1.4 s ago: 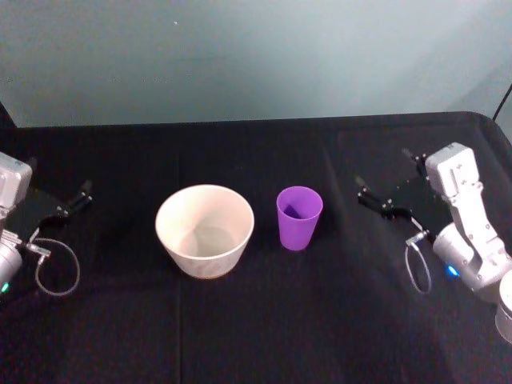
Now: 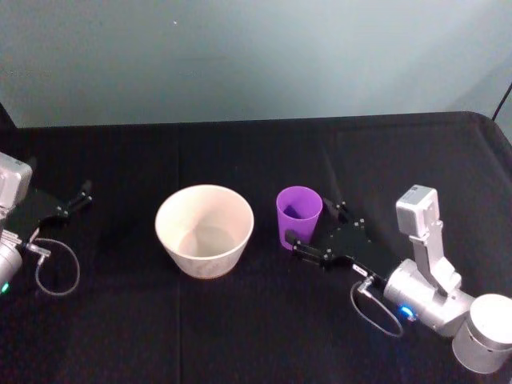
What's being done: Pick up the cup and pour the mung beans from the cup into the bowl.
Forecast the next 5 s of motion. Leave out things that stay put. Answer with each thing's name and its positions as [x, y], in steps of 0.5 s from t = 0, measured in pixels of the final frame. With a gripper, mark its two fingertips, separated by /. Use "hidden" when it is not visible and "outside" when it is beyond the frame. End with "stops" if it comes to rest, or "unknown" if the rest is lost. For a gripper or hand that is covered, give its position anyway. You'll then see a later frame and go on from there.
purple cup: [298, 218] [298, 218] [298, 217] [297, 217] [297, 216] [299, 213] [316, 186] [343, 150] [366, 105] [373, 82] [372, 81]
robot's right gripper: [289, 239]/[322, 207] [280, 227]/[314, 198] [274, 223]/[308, 194] [272, 219]/[306, 190] [273, 219]/[305, 191] [276, 216]/[302, 193] [287, 193]/[315, 168] [313, 147]/[348, 121] [335, 106]/[373, 80] [338, 76]/[379, 48] [338, 78]/[378, 50]

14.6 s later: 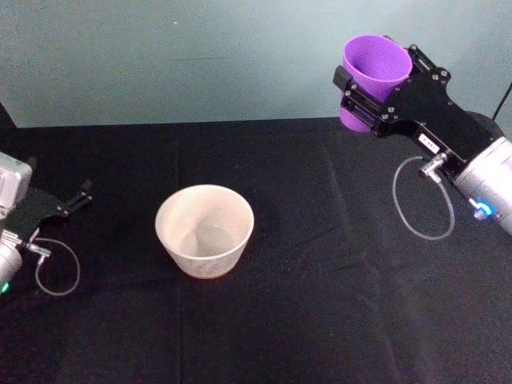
purple cup: [372, 82] [362, 84] [325, 99] [287, 113] [266, 128] [258, 143] [259, 153] [261, 162] [263, 170] [261, 172] [259, 172]
mung beans: hidden hidden hidden hidden [271, 138] [269, 150] [266, 161] [262, 171] [258, 181] [254, 187] [248, 191]
robot's right gripper: [338, 78]/[378, 50] [331, 79]/[371, 51] [292, 86]/[327, 57] [264, 107]/[294, 79] [243, 130]/[270, 98] [241, 163]/[256, 122] [243, 179]/[247, 139] [244, 192]/[242, 155] [250, 191]/[243, 158] [250, 189]/[240, 158] [247, 191]/[235, 162]

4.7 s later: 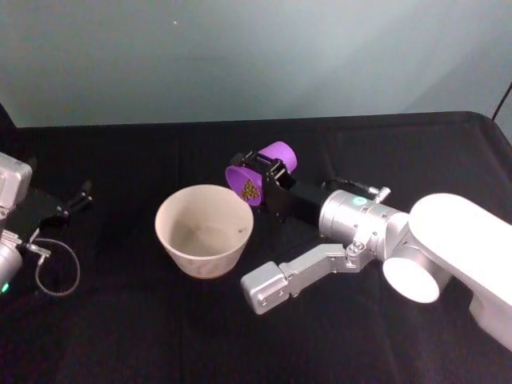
purple cup: [260, 173] [258, 171] [258, 163] [256, 161] [253, 158] [250, 154] [249, 153] [251, 152] [266, 142] [280, 133] [282, 132]
mung beans: [251, 189] [246, 192] [229, 206] [218, 215] [213, 225] [207, 236] [206, 239] stops
robot's right gripper: [249, 190]/[238, 160] [247, 190]/[234, 162] [245, 180]/[235, 150] [245, 178]/[233, 148] [240, 181]/[225, 155] [241, 172]/[223, 150] [241, 167]/[220, 150] [243, 169]/[221, 153] [254, 149]/[254, 114] [267, 146]/[289, 110] [266, 147]/[288, 112]

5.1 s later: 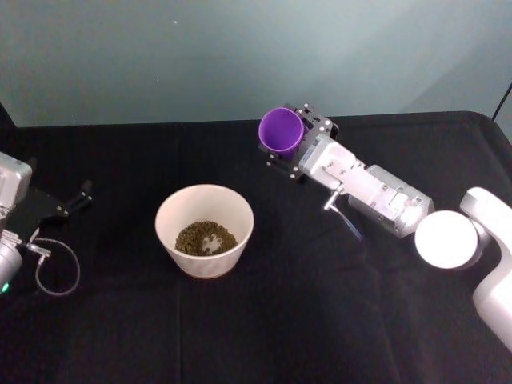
purple cup: [282, 132] [289, 128] [310, 144] [301, 159] [293, 175] [289, 181] [287, 185] [284, 190] [284, 193] stops
robot's right gripper: [266, 147]/[288, 112] [266, 138]/[292, 106] [287, 142]/[312, 120] [274, 159]/[300, 139] [272, 173]/[297, 154] [266, 181]/[291, 161] [263, 188]/[287, 168] [263, 189]/[287, 169] [260, 192]/[291, 165] [260, 193]/[292, 165] [265, 181]/[297, 153]

